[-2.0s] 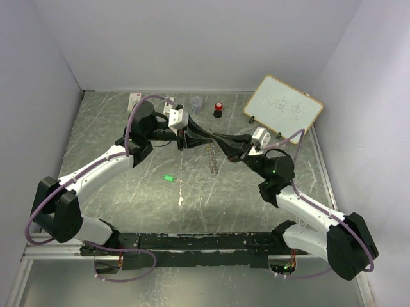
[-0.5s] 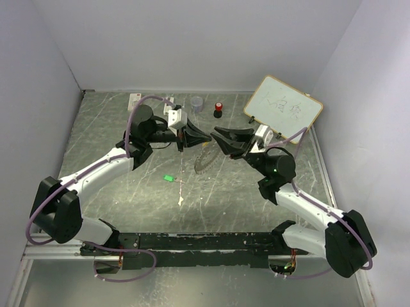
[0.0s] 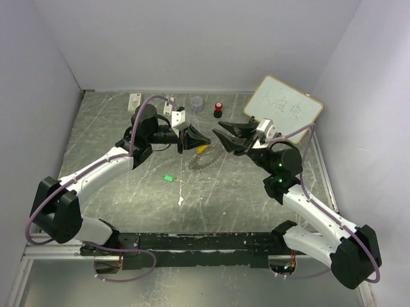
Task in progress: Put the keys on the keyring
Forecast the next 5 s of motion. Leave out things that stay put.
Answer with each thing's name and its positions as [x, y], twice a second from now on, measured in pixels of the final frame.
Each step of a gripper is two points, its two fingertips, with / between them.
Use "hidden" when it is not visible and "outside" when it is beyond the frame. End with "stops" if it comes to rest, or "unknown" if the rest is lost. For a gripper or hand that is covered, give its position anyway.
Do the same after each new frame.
robot's right gripper: [214, 128]/[219, 121] [216, 133]/[222, 127] [217, 135]/[223, 130] [213, 139]/[220, 131] [211, 144]/[217, 135] [210, 146]/[216, 136] [209, 148]/[214, 138] [209, 147]/[211, 142] [208, 147]/[209, 144] [209, 146]/[210, 145] [213, 141]/[214, 140]

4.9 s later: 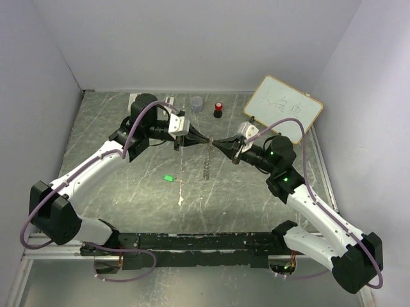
large metal keyring disc: [208, 159] [212, 157] [212, 158] [209, 157] [209, 157] [216, 147] [211, 149] [195, 151] [209, 157] [222, 162] [222, 162]
key with yellow tag: hidden [201, 144] [202, 145] [204, 147] [207, 151] [214, 142] [210, 142] [194, 145] [212, 154] [227, 167] [227, 167]
robot's left gripper: [208, 141]/[208, 141] [208, 141]/[208, 141] [208, 141]/[208, 141] [209, 140]/[208, 141] [208, 139]/[208, 143] [196, 139]/[198, 145] [183, 140]/[187, 144] [164, 133]/[169, 136] [167, 136]/[171, 138] [169, 136]/[173, 138] [174, 139]/[178, 141]
robot's right gripper: [213, 142]/[213, 141] [214, 140]/[215, 139] [213, 141]/[213, 140] [213, 140]/[213, 139] [214, 140]/[215, 139] [220, 132]/[221, 131] [215, 133]/[216, 132] [194, 134]/[195, 133] [218, 146]/[222, 143] [223, 139]/[231, 137] [214, 154]/[220, 152]

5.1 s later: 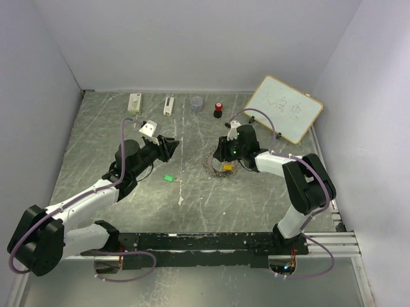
large metal keyring disc: [222, 162] [221, 162] [219, 162] [217, 163] [212, 163] stops
key with yellow tag: [227, 167] [227, 167] [226, 166] [223, 168] [218, 168] [214, 170] [210, 172] [208, 172] stops
robot's left gripper: [174, 139]/[178, 141] [173, 139]/[177, 141] [171, 139]/[176, 141] [172, 138]/[176, 140] [177, 137]/[181, 139] [184, 141]/[187, 145] [187, 144]/[189, 147] [190, 146]/[191, 149] [193, 149]/[194, 152] [191, 145]/[193, 148] [195, 148]/[197, 151]
robot's right gripper: [213, 155]/[219, 154] [209, 149]/[214, 148] [210, 147]/[211, 146] [213, 145]/[214, 144] [212, 149]/[212, 148] [210, 148]/[210, 147] stops

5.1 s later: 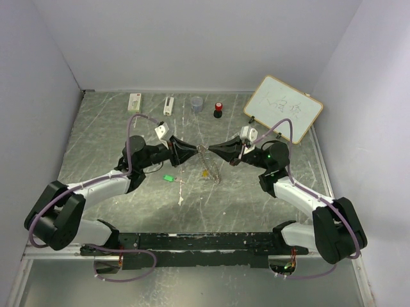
large metal keyring disc: [209, 164] [210, 176] [195, 189] [194, 189] [193, 189] [193, 190] [193, 189] [198, 187] [218, 176] [224, 173] [223, 174]
key with yellow tag: [205, 173] [207, 184] [204, 189] [202, 188] [202, 188] [202, 188] hidden hidden hidden hidden hidden
robot's left gripper: [197, 148]/[198, 151] [204, 151]/[205, 154] [205, 149]/[206, 152] [184, 134]/[188, 137] [173, 134]/[179, 137] [169, 134]/[175, 136] stops
robot's right gripper: [208, 147]/[209, 146] [208, 147]/[209, 146] [210, 145]/[210, 144] [202, 152]/[204, 149] [185, 172]/[189, 167] [179, 177]/[183, 171] [186, 184]/[192, 179] [195, 185]/[205, 180] [215, 171]/[229, 168] [205, 162]/[218, 157] [198, 172]/[210, 167]

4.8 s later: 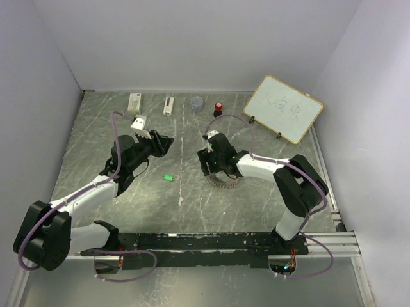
large metal keyring disc: [224, 173] [220, 178] [214, 188] [214, 189] [214, 189] [214, 189] [214, 188] [213, 186] [212, 183] [207, 177] [205, 159]
key with yellow tag: hidden hidden hidden [222, 182] hidden hidden hidden hidden hidden [209, 175] [199, 159]
robot's left gripper: [167, 137]/[173, 138] [167, 136]/[173, 138] [167, 136]/[173, 137] [169, 135]/[174, 136] [167, 138]/[173, 140] [167, 138]/[173, 140] [167, 138]/[173, 140] [167, 138]/[172, 140] [167, 138]/[172, 139] [177, 138]/[180, 141] [182, 141]/[185, 145]
robot's right gripper: [202, 169]/[215, 164] [192, 177]/[203, 172] [194, 200]/[204, 193] [192, 169]/[206, 163] [194, 189]/[204, 185] [195, 188]/[200, 185] [195, 186]/[199, 184] [195, 186]/[198, 184] [197, 177]/[197, 177] [199, 161]/[200, 160] [206, 141]/[207, 141]

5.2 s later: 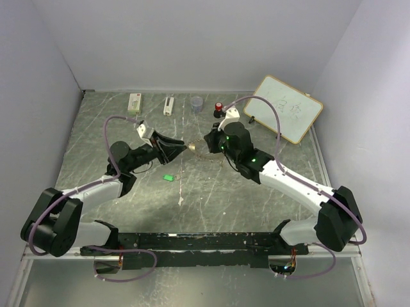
large metal keyring disc: [205, 150] [201, 142] [200, 147] [200, 146] [200, 145] [200, 144] [201, 140] [201, 144] stops
key with yellow tag: [192, 147] [197, 143] [216, 157] [214, 154] [211, 150] [211, 147] [212, 147] [205, 154] [207, 158] hidden hidden
robot's left gripper: [184, 143]/[187, 147] [191, 144]/[194, 148] [193, 135]/[198, 140] [195, 132]/[202, 139] [194, 130]/[201, 139] [197, 126]/[204, 135] [198, 125]/[205, 135] [195, 127]/[202, 136] [186, 127]/[194, 135] [183, 140]/[191, 147] [176, 166]/[183, 171]

